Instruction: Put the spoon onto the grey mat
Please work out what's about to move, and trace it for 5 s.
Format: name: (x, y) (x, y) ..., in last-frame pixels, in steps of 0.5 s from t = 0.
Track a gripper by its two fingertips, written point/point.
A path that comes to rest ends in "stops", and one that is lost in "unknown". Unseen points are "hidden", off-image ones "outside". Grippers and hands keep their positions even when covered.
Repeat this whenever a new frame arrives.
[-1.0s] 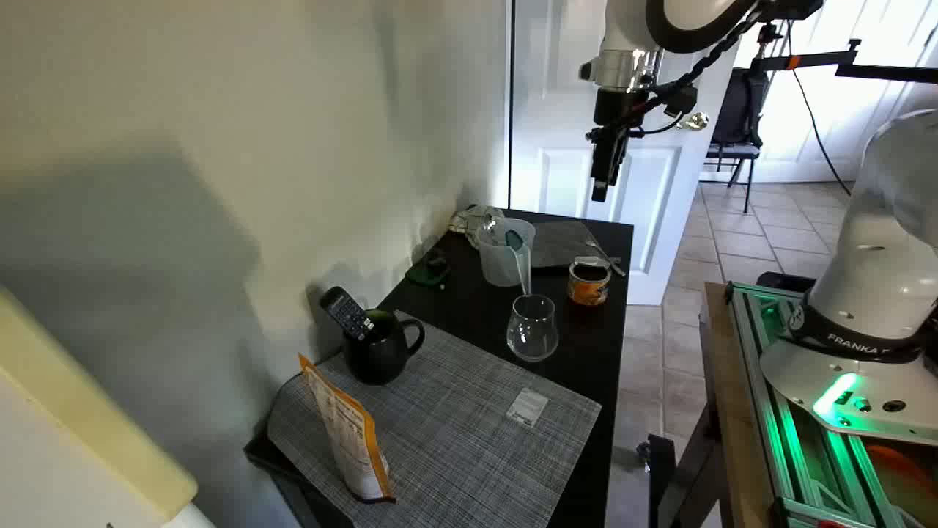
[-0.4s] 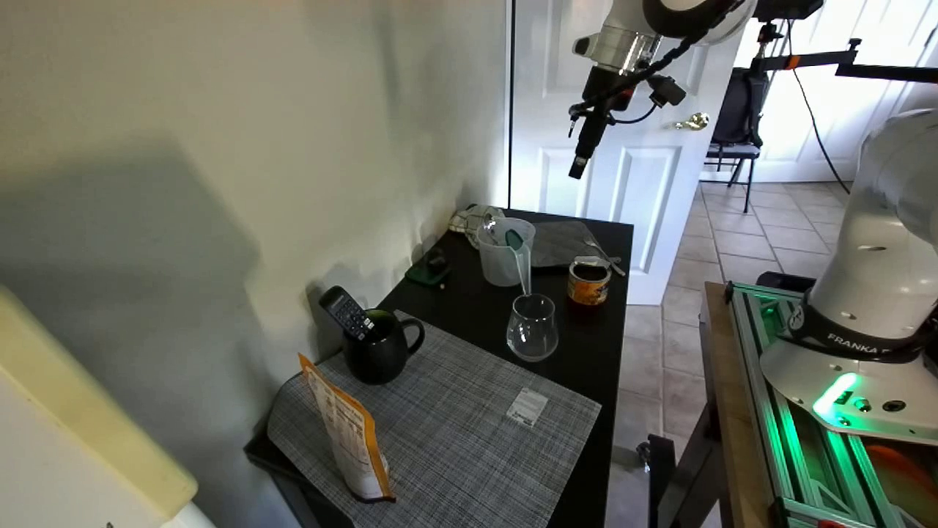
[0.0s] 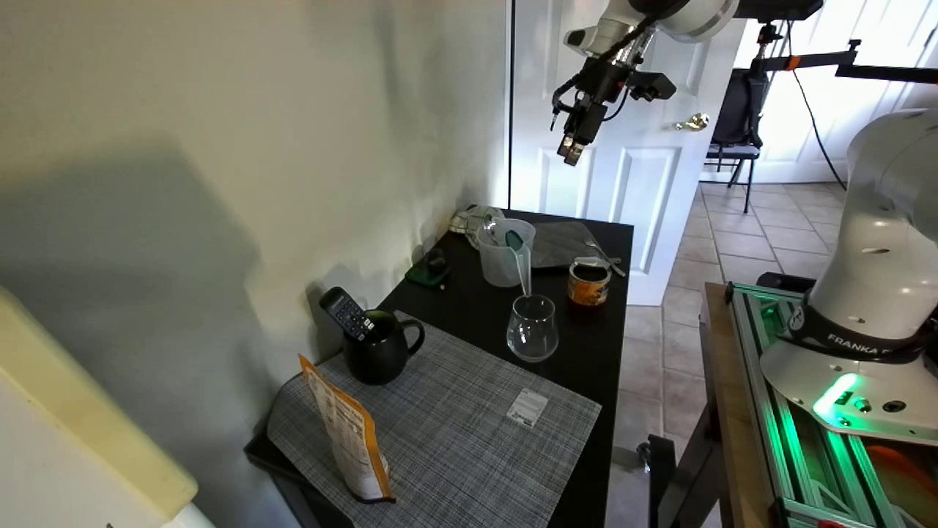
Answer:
metal spoon with green handle: (501, 232) (501, 232) (501, 232) (501, 232) (501, 232) (501, 232) (501, 232) (501, 232) (501, 231) (499, 227) (493, 206)
gripper: (561, 156)/(569, 165) (556, 152)/(565, 163) (542, 153)/(546, 167) (514, 155)/(521, 165) (504, 181)/(521, 186) (494, 199)/(512, 204) (488, 210)/(502, 214) (485, 211)/(495, 215) (485, 220)/(490, 222) (483, 213)/(484, 213) (475, 172)/(476, 172)

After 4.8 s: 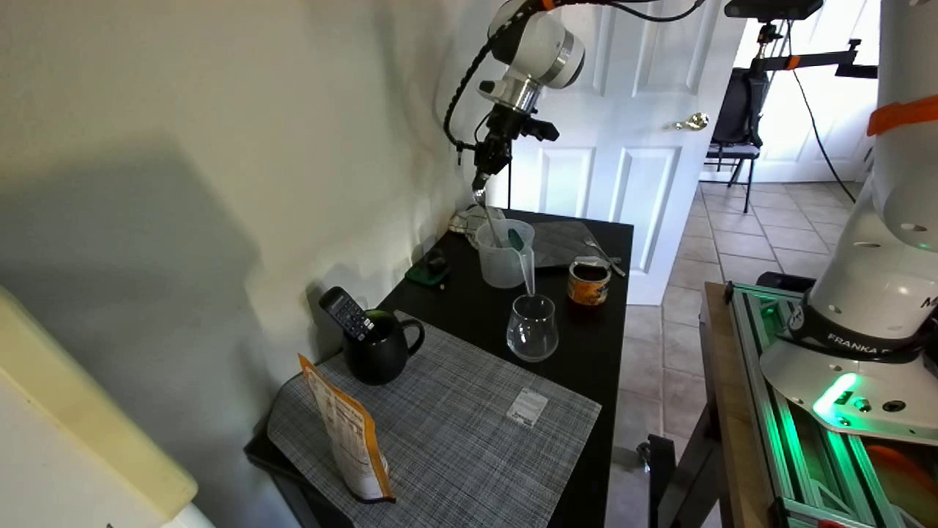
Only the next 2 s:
metal spoon with green handle: (497, 220) (491, 186) (544, 176) (555, 194) (567, 213)
gripper: (477, 189)/(478, 189) (479, 148)/(480, 149) (531, 146)/(532, 147) (559, 165)/(560, 166) (558, 190)/(559, 190)

